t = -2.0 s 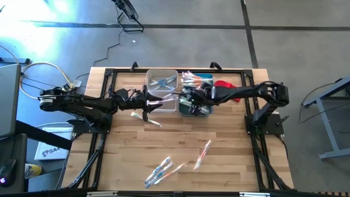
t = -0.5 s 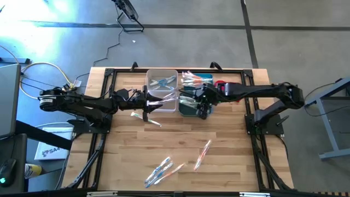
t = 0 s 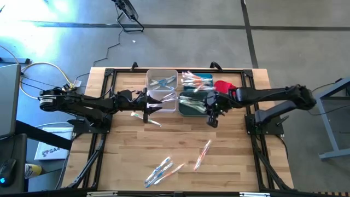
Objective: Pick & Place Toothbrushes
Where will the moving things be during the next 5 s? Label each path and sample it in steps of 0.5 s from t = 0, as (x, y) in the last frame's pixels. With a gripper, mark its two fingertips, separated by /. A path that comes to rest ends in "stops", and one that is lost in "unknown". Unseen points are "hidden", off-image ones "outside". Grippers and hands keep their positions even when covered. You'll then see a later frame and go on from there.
robot's left gripper: (162, 103)/(163, 108) (162, 104)/(163, 108) (161, 110)/(161, 114) (154, 117)/(154, 119) (149, 119)/(149, 119) (143, 116)/(143, 116) (141, 113)/(141, 118) (139, 115)/(139, 120) (139, 114)/(140, 119) (139, 118)/(139, 122) (139, 123)/(139, 123)
robot's right gripper: (204, 113)/(205, 112) (199, 113)/(199, 113) stops

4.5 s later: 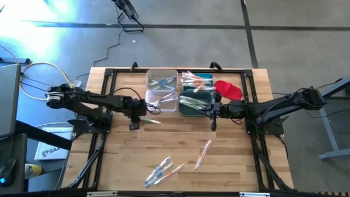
wrapped green toothbrush: (145, 119) (149, 124) (153, 129) (171, 121) (179, 113) (186, 106) stops
robot's left gripper: (139, 118)/(139, 122) (139, 123)/(139, 123) (143, 130)/(143, 130) (163, 123)/(162, 123) (176, 109)/(176, 109) (183, 110)/(183, 110) stops
robot's right gripper: (198, 111)/(198, 110) (198, 111)/(198, 110) (198, 111)/(198, 111) (198, 111)/(198, 111) (198, 110)/(198, 110) (197, 110)/(197, 110) (190, 113)/(191, 106) (188, 110)/(189, 101) (187, 109)/(188, 102) (187, 108)/(187, 105) (187, 108)/(187, 106)

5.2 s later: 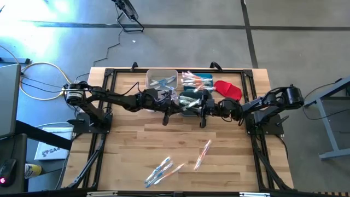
wrapped green toothbrush: (188, 106) (188, 107) (188, 105) (189, 103) (190, 102) (191, 102) (192, 101) (194, 102) (195, 104) (196, 107) (198, 109)
robot's left gripper: (184, 109)/(184, 110) (184, 106)/(184, 112) (184, 106)/(184, 112) (178, 104)/(178, 109) (166, 103)/(166, 108) stops
robot's right gripper: (187, 108)/(187, 106) (187, 108)/(187, 106) (187, 108)/(187, 106) (187, 106)/(187, 105) (190, 100)/(191, 99) (194, 101)/(194, 100) (186, 103)/(187, 102) (188, 102)/(191, 100) (201, 93)/(203, 92) (196, 99)/(197, 97) (193, 117)/(194, 115)

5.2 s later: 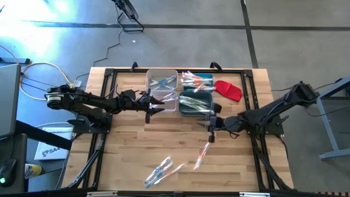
wrapped orange toothbrush: (203, 155) (203, 155) (203, 155) (202, 154) (200, 152) (197, 150) (195, 145) (189, 141) (192, 116) (195, 92) (196, 79)
robot's right gripper: (196, 122)/(197, 120) (203, 134)/(203, 130) (208, 139)/(208, 133) (209, 147)/(208, 140) (209, 148)/(208, 142) (208, 146)/(207, 144) (206, 144)/(206, 144) (202, 141)/(202, 141) (202, 121)/(202, 121) (203, 97)/(203, 97) (206, 86)/(206, 86)

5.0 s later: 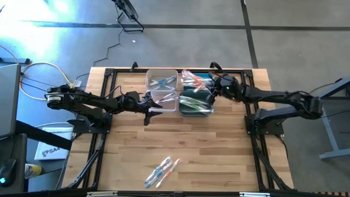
robot's left gripper: (163, 108)/(163, 113) (163, 108)/(163, 113) (163, 107)/(163, 113) (163, 107)/(163, 113) (163, 107)/(163, 113) (163, 108)/(163, 113) (163, 108)/(163, 113) (163, 111)/(163, 116) (163, 118)/(164, 123) (164, 128)/(164, 134) (166, 142)/(167, 148)
robot's right gripper: (206, 86)/(206, 86) (205, 84)/(205, 84) (205, 85)/(205, 85) (204, 85)/(205, 83) (204, 83)/(206, 80) (202, 92)/(203, 89) (204, 104)/(204, 104) (208, 109)/(208, 109) (213, 107)/(213, 107) stops

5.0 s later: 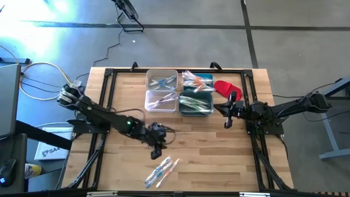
wrapped blue toothbrush: (157, 170) (157, 170) (157, 170) (157, 170) (157, 170) (154, 170) (154, 169) (153, 169) (150, 164) (151, 148) (156, 134)
robot's left gripper: (166, 142)/(167, 148) (164, 150)/(167, 155) (165, 151)/(168, 156) (166, 152)/(169, 156) (167, 154)/(169, 159) (166, 156)/(168, 160) (164, 158)/(167, 162) (165, 158)/(166, 160) (163, 157)/(164, 157) (167, 141)/(167, 142) (173, 115)/(173, 116)

